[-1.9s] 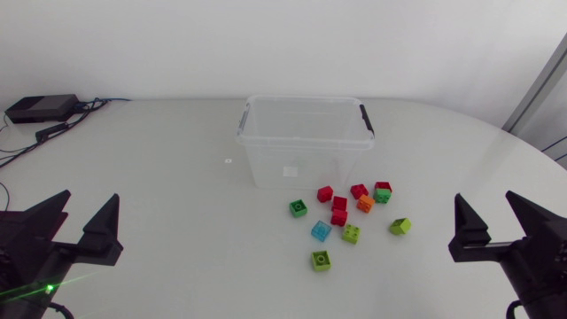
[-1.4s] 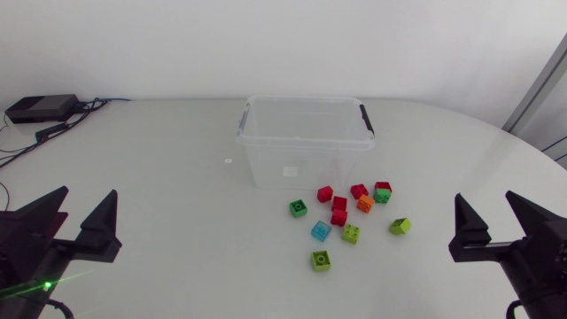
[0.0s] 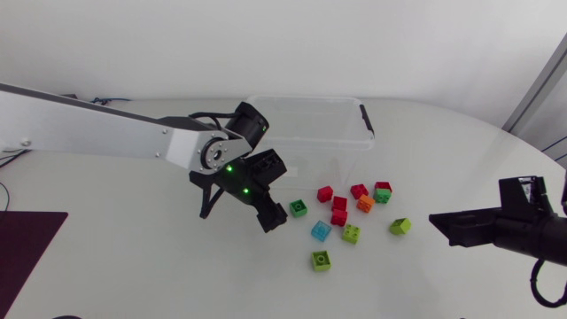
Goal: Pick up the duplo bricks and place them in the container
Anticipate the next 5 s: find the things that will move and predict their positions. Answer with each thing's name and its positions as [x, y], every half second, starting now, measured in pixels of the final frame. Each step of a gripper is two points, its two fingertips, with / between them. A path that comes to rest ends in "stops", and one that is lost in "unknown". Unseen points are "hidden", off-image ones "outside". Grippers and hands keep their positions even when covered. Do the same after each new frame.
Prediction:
green duplo brick: [299, 208] [299, 208] [299, 208] [299, 208] [300, 209] [300, 210] [299, 212] [299, 213] [296, 211] hidden [284, 121]
robot's left gripper: [267, 200]/[284, 227] [286, 194]/[301, 218] [294, 195]/[306, 216] [290, 200]/[299, 218] [291, 210]/[299, 225] [287, 216]/[294, 226] [288, 210]/[303, 226] [287, 209]/[303, 223] [289, 214]/[300, 223] [296, 171]/[309, 182] [274, 123]/[287, 130]
robot's right gripper: [424, 221]/[458, 218] [408, 244]/[432, 226] [398, 252]/[418, 231] [398, 254]/[418, 234] [399, 254]/[419, 233] [397, 251]/[418, 230] [398, 253]/[419, 231] [399, 256]/[420, 234] [397, 254]/[417, 233] [392, 243]/[412, 223] [387, 241]/[403, 223]

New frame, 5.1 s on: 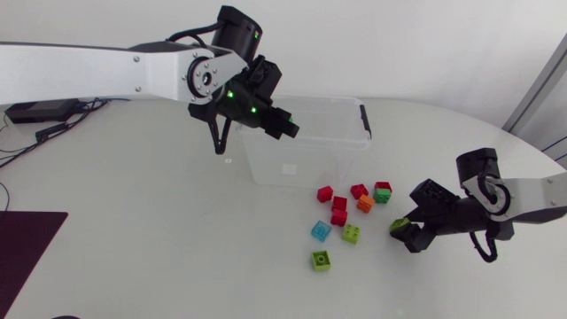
green duplo brick: [284, 121] [278, 168] hidden [276, 168] hidden hidden hidden hidden hidden [276, 168] [276, 168]
lime duplo brick: [400, 227] [409, 216] [409, 167] [374, 120] [341, 117] hidden [302, 167] hidden hidden [299, 167] [299, 167]
lime duplo brick: [321, 261] [321, 261] [321, 261] [321, 261] [321, 261] [321, 261] hidden hidden hidden [305, 128] [297, 97]
robot's left gripper: [274, 125]/[288, 132] [273, 122]/[297, 135] [286, 137]/[311, 171] [301, 226]/[312, 271] [303, 246]/[311, 291] [306, 244]/[317, 281] [313, 253]/[322, 284] [309, 259]/[314, 276] [313, 236]/[320, 254] [296, 131]/[308, 145] [286, 93]/[300, 103]
robot's right gripper: [388, 239]/[403, 223] [399, 226]/[406, 218] [396, 179]/[405, 171] [360, 125]/[370, 119] [330, 128]/[348, 117] [372, 133]/[400, 119] [396, 182]/[423, 167] [387, 205]/[417, 194] [375, 204]/[405, 198] [370, 195]/[396, 193] [372, 201]/[389, 200]

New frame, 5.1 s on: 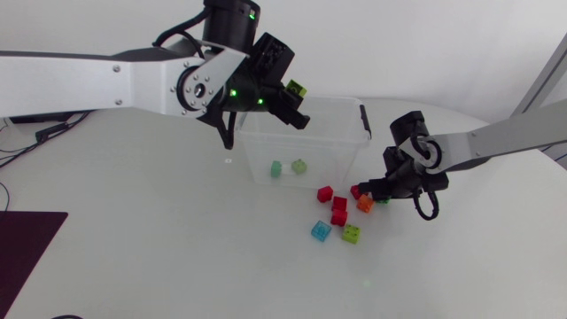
lime duplo brick: [296, 90] [296, 156] [276, 155] hidden hidden hidden hidden hidden [275, 155] stops
green duplo brick: [382, 196] [403, 173] [388, 125] [352, 128] hidden hidden hidden [334, 160] stops
translucent blue duplo brick: [321, 231] [321, 231] [321, 231] [321, 231] [321, 231] [321, 231] [317, 227] [307, 215] [283, 164] [259, 222] [315, 262]
robot's left gripper: [288, 97]/[301, 107] [287, 104]/[307, 119] [270, 108]/[301, 135] [268, 184]/[290, 217] [295, 218]/[317, 251] [306, 225]/[327, 249] [310, 229]/[329, 248] [298, 221]/[310, 232] [269, 171]/[284, 184] [225, 138]/[244, 154] [219, 143]/[245, 168]
robot's right gripper: [374, 202]/[388, 201] [394, 179]/[407, 178] [386, 129]/[399, 128] [340, 115]/[353, 113] [341, 107]/[374, 103] [391, 141]/[424, 140] [407, 172]/[439, 169] [396, 194]/[422, 185] [391, 198]/[407, 181] [384, 204]/[393, 182] [377, 202]/[383, 187]

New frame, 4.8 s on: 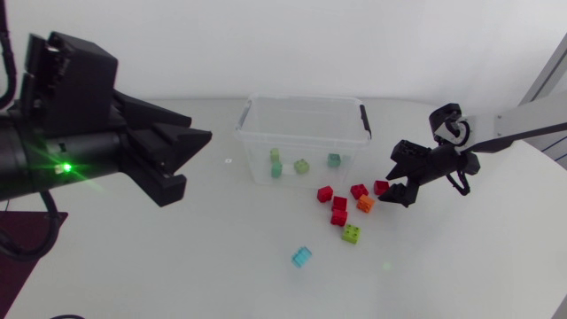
translucent blue duplo brick: [301, 257] [337, 270] [337, 270] [337, 270] [337, 270] [337, 270] [337, 270] [333, 264] [318, 190] [299, 100] [287, 109]
red duplo brick: [382, 188] [386, 185] [375, 128] [333, 148] hidden hidden hidden hidden hidden [316, 162] [316, 162]
lime duplo brick: [351, 234] [351, 234] [351, 234] [351, 234] hidden hidden hidden hidden hidden [351, 234] [360, 217]
robot's left gripper: [194, 128]/[215, 144] [255, 183]/[278, 222] [287, 216]/[299, 260] [309, 231]/[315, 275] [329, 243]/[324, 288] [341, 250]/[332, 288] [341, 259]/[333, 288] [332, 268]/[329, 279] [320, 179]/[320, 190] [295, 101]/[301, 109] [278, 102]/[290, 112]
robot's right gripper: [377, 203]/[386, 182] [386, 197]/[389, 189] [374, 145]/[378, 135] [327, 124]/[337, 111] [382, 99]/[406, 76] [400, 172]/[421, 147] [411, 192]/[431, 167] [388, 232]/[403, 205] [356, 251]/[369, 223] [347, 249]/[358, 227] [356, 228]/[361, 217]

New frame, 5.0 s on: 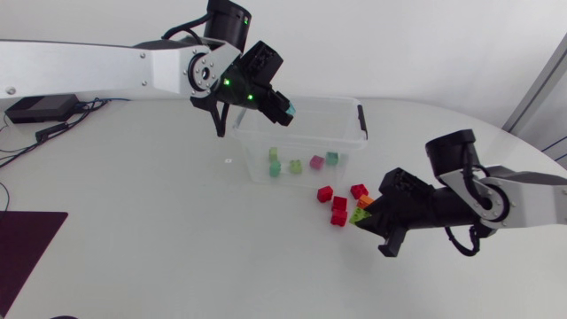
lime duplo brick: [296, 167] [309, 157] stops
translucent blue duplo brick: [287, 109] [280, 176] stops
lime duplo brick: [360, 217] [371, 129] [335, 107] [297, 172] stops
robot's left gripper: [278, 102]/[290, 112] [234, 73]/[268, 96] [186, 75]/[226, 96] [133, 81]/[179, 100] [101, 103]/[152, 120] [80, 123]/[135, 139] [60, 139]/[120, 153] [46, 157]/[108, 170] [39, 171]/[103, 183] [40, 177]/[103, 187] [50, 185]/[111, 194]
robot's right gripper: [356, 228]/[361, 217] [365, 142]/[374, 133] [330, 117]/[339, 109] [327, 105]/[356, 85] [377, 133]/[413, 114] [372, 185]/[401, 167] [362, 215]/[387, 197] [360, 215]/[371, 207] [384, 177]/[394, 170] [368, 121]/[378, 114] [359, 146]/[381, 132]

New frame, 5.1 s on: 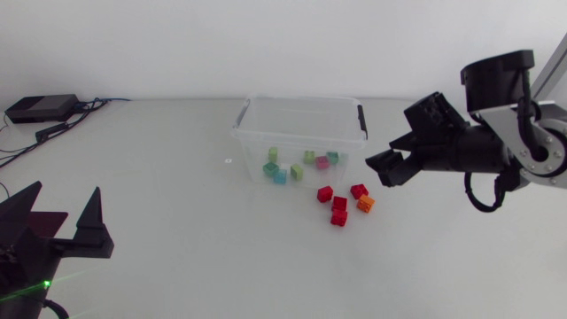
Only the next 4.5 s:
orange duplo brick: [365, 204] [365, 204] [364, 203] [378, 180] [363, 124] [319, 150] [307, 165] stops
robot's left gripper: [45, 185]/[107, 192] [53, 191]/[112, 196] stops
robot's right gripper: [363, 166]/[388, 149] [364, 212]/[386, 194] [358, 219]/[372, 207] [367, 207]/[372, 202] [365, 122]/[372, 117] [314, 120]/[327, 111] [344, 119]/[376, 103] [357, 188]/[385, 175] [351, 206]/[376, 196] [355, 199]/[365, 195]

